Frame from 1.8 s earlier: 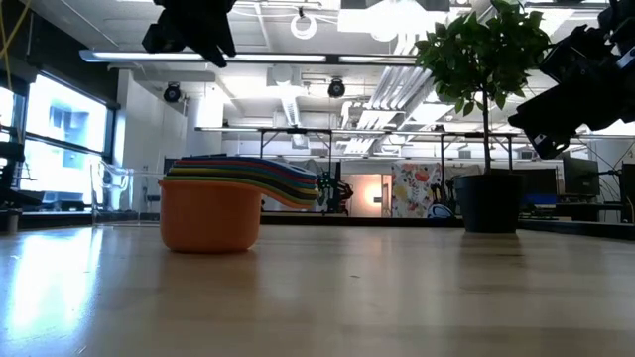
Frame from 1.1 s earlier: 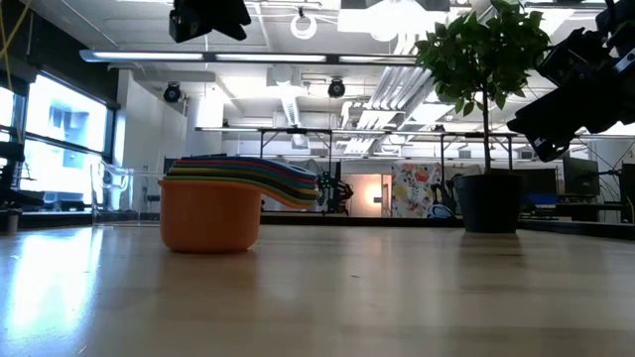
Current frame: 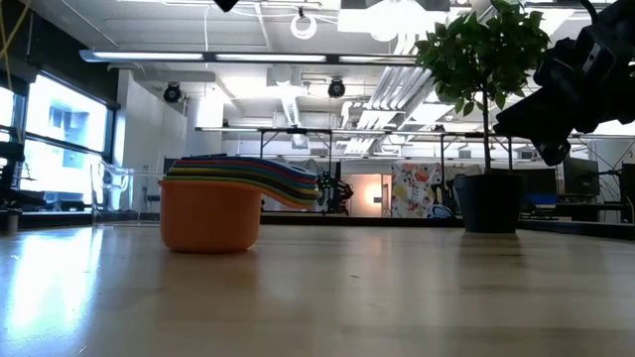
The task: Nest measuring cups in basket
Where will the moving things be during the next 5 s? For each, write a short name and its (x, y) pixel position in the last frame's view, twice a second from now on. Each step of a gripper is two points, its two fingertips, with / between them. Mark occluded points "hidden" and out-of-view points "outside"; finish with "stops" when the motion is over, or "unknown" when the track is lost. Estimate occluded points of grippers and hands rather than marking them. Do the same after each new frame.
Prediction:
stack of colorful measuring cups: (222, 201) (222, 201) (222, 201) (222, 201) (221, 201) (213, 202) (201, 201) (193, 200) (187, 199) (179, 194) (175, 173)
robot's left gripper: outside (285, 17)/(276, 9) (304, 84)/(286, 77) (302, 141)/(271, 136) (287, 167)/(252, 161) (276, 205)/(236, 208) (273, 207)/(239, 212) (262, 210)/(237, 214) (256, 212)/(231, 215) (250, 203)/(225, 205) (233, 199)/(207, 202)

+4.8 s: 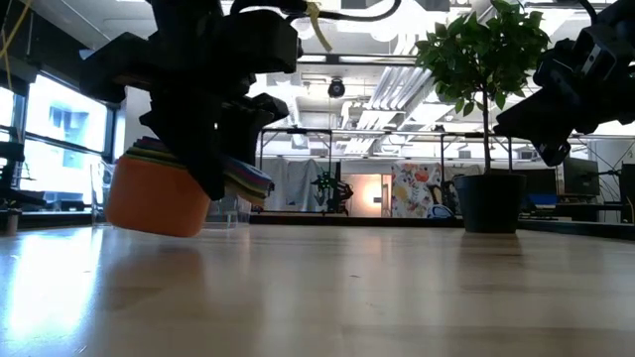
stack of colorful measuring cups: (173, 187) (179, 150) (186, 118) (189, 133) (183, 162) (179, 177) (175, 193) (173, 202) stops
robot's left gripper: (243, 196)/(218, 199) (234, 165)/(211, 166) (238, 118)/(225, 119) (229, 126)/(224, 128) (218, 159)/(215, 162) (211, 189)/(208, 191) (212, 192)/(208, 194) (213, 187)/(207, 191) (209, 131)/(202, 126) (186, 94)/(171, 76) (153, 92)/(128, 78)

